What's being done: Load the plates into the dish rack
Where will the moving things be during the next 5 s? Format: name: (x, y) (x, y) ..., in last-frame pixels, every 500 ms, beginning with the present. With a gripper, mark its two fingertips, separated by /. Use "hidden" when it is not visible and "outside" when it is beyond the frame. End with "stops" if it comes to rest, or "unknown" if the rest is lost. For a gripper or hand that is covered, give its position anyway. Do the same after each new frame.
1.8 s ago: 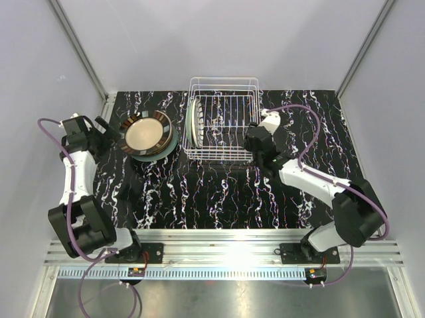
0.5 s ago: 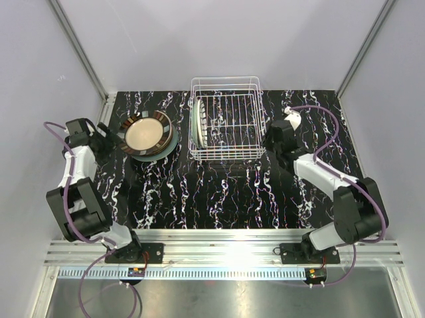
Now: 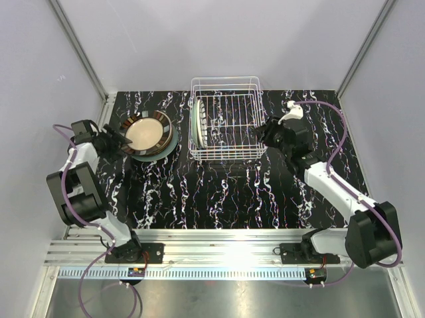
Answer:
plate with dark striped rim: (145, 133) (145, 133) (144, 133) (142, 133) (137, 134) (137, 133) (139, 130) (149, 127) (149, 125) (150, 124) (153, 127)
robot's left gripper: (121, 155)/(130, 141) (128, 149)/(130, 145) (125, 147)/(127, 144) (123, 143)/(124, 141) (118, 140)/(119, 139) (117, 140)/(118, 139) (118, 136)/(118, 135) (128, 133)/(128, 132) (128, 131)/(128, 130) (127, 129)/(129, 126) (126, 132)/(133, 119)
robot's right gripper: (256, 129)/(264, 131) (253, 131)/(260, 132) (252, 132)/(260, 133) (222, 132)/(232, 128) (197, 152)/(208, 143) (180, 164)/(190, 149) (160, 165)/(165, 147) (147, 153)/(150, 138) (149, 143)/(149, 141) (149, 140)/(149, 139) (151, 144)/(151, 143)

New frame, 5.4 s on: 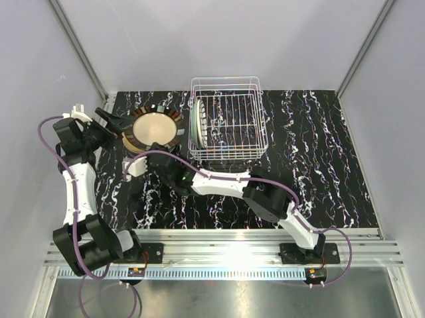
plate with dark striped rim: (155, 129) (167, 111) (201, 98) (229, 105) (234, 110) (226, 114) (216, 114) (212, 113) (212, 117) (212, 121) (207, 122)
robot's right gripper: (154, 145)/(154, 143) (166, 129)/(166, 128) (195, 115)/(196, 114) (225, 106)/(226, 105) (230, 104)/(231, 104) (220, 107)/(220, 107) (214, 102)/(215, 102) (209, 104)/(210, 104) (211, 109)/(212, 109) (210, 114)/(211, 114) (202, 102)/(205, 103)

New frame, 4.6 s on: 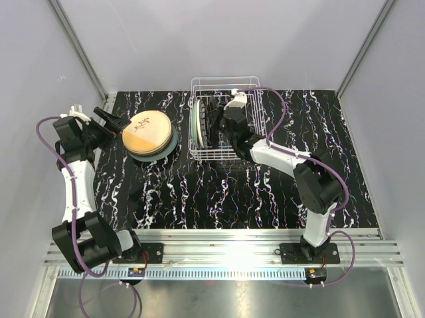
robot's left gripper: (119, 136)/(129, 120) (119, 136)/(129, 120) (118, 141)/(129, 124) (118, 149)/(127, 134) (112, 143)/(120, 133) (121, 136)/(128, 130) (123, 138)/(128, 134) (123, 139)/(129, 136) (128, 139)/(133, 136) (129, 139)/(133, 137) (128, 141)/(128, 141)
robot's right gripper: (209, 113)/(210, 114) (201, 102)/(204, 103) (204, 100)/(209, 100) (224, 112)/(227, 112) (240, 118)/(243, 118) (252, 126)/(256, 125) (251, 126)/(255, 125) (251, 127)/(255, 127) (251, 127)/(255, 127) (251, 127)/(255, 126) (234, 134)/(238, 132)

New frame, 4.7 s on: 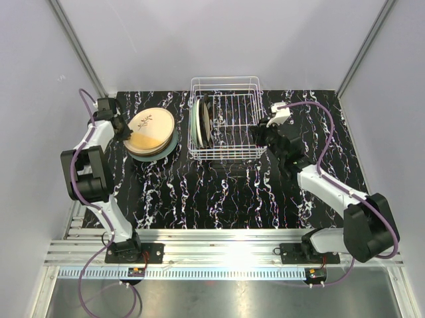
robot's left gripper: (129, 138)/(129, 138) (128, 144)/(128, 144) (129, 147)/(129, 147) (128, 145)/(132, 142) (121, 149)/(126, 144) (123, 148)/(128, 144) (124, 148)/(129, 143) (124, 148)/(129, 143) (123, 147)/(128, 142) (109, 137)/(118, 128) (107, 124)/(122, 109)
robot's right gripper: (250, 127)/(254, 126) (214, 139)/(217, 135) (180, 154)/(182, 149) (164, 151)/(167, 145) (153, 132)/(157, 128) (155, 146)/(159, 143) (151, 151)/(155, 147) (151, 158)/(155, 152) (155, 163)/(158, 158) (151, 167)/(154, 159) (164, 177)/(168, 167)

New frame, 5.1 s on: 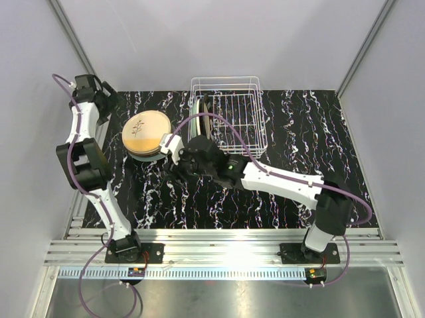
robot's left gripper: (108, 119)/(123, 104) (128, 120)/(142, 106) (131, 121)/(146, 108) (135, 121)/(151, 110) (136, 124)/(152, 114) (137, 127)/(153, 117) (136, 128)/(151, 117) (136, 128)/(151, 116) (135, 129)/(150, 117) (131, 130)/(148, 118) (130, 129)/(147, 117)
robot's right gripper: (165, 177)/(170, 166) (173, 182)/(178, 170) (180, 180)/(186, 167) (183, 183)/(190, 171) (157, 164)/(165, 154) (162, 152)/(172, 147) (169, 143)/(179, 140) (168, 143)/(175, 142) (171, 140)/(175, 139) (174, 135)/(175, 135) (170, 131)/(170, 131)

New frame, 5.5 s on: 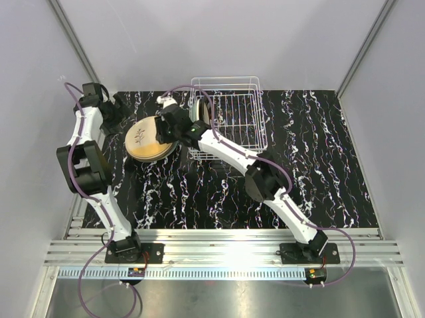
robot's left gripper: (118, 131)/(134, 118) (122, 133)/(137, 120) (127, 134)/(138, 124) (130, 134)/(139, 127) (131, 131)/(136, 127) stops
robot's right gripper: (157, 140)/(163, 138) (145, 154)/(152, 148) (148, 160)/(154, 153) (148, 162)/(153, 154) (146, 165)/(151, 154) (147, 160)/(150, 154) (146, 155)/(146, 155) (143, 147)/(147, 140) (171, 128)/(178, 124) (174, 128)/(181, 125) (172, 130)/(179, 128)

